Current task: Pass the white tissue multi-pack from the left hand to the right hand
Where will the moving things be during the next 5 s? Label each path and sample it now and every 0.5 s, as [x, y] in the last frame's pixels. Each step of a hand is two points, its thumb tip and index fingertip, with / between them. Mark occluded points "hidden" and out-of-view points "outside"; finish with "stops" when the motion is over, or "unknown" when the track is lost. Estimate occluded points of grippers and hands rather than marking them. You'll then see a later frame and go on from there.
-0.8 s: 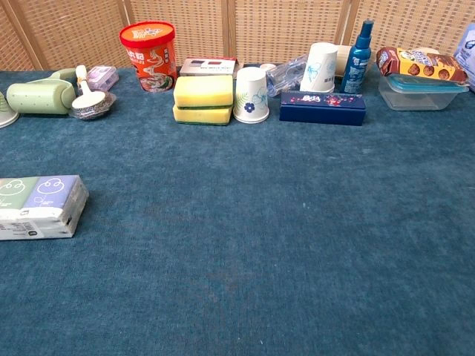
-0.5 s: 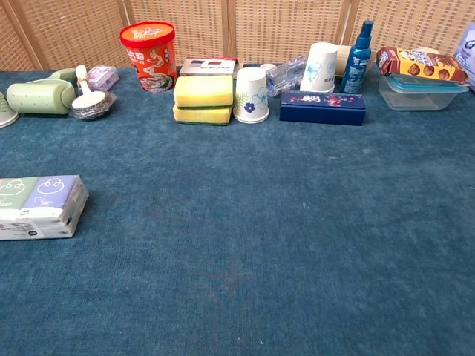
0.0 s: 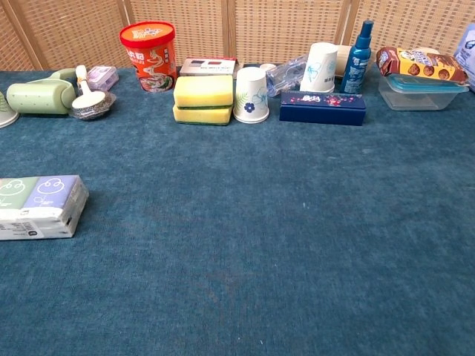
white tissue multi-pack: [37, 208] [37, 208] [41, 199] [52, 181] [103, 148] [217, 138] [312, 138] [366, 135] [371, 135] [377, 132] [375, 129]
left robot hand: outside outside outside outside outside [143, 150]/[168, 97] [234, 152]/[253, 99] [286, 151]/[300, 96] [293, 152]/[306, 98] [303, 152]/[313, 96] [301, 152]/[316, 96]
right robot hand: outside outside outside outside outside outside outside [474, 182]/[453, 95] [474, 179]/[436, 86] [449, 178]/[411, 87] [431, 172]/[415, 94]

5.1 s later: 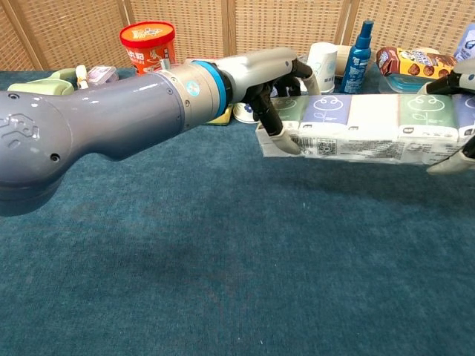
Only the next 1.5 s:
white tissue multi-pack: [374, 129] [381, 128] [384, 128] [387, 125]
left robot hand: [300, 152]/[317, 96] [289, 159]/[327, 79] [180, 129]/[225, 46] outside
right robot hand: [427, 171]/[417, 95] [434, 166]/[425, 92] [446, 169]/[437, 92] [455, 166]/[446, 88]

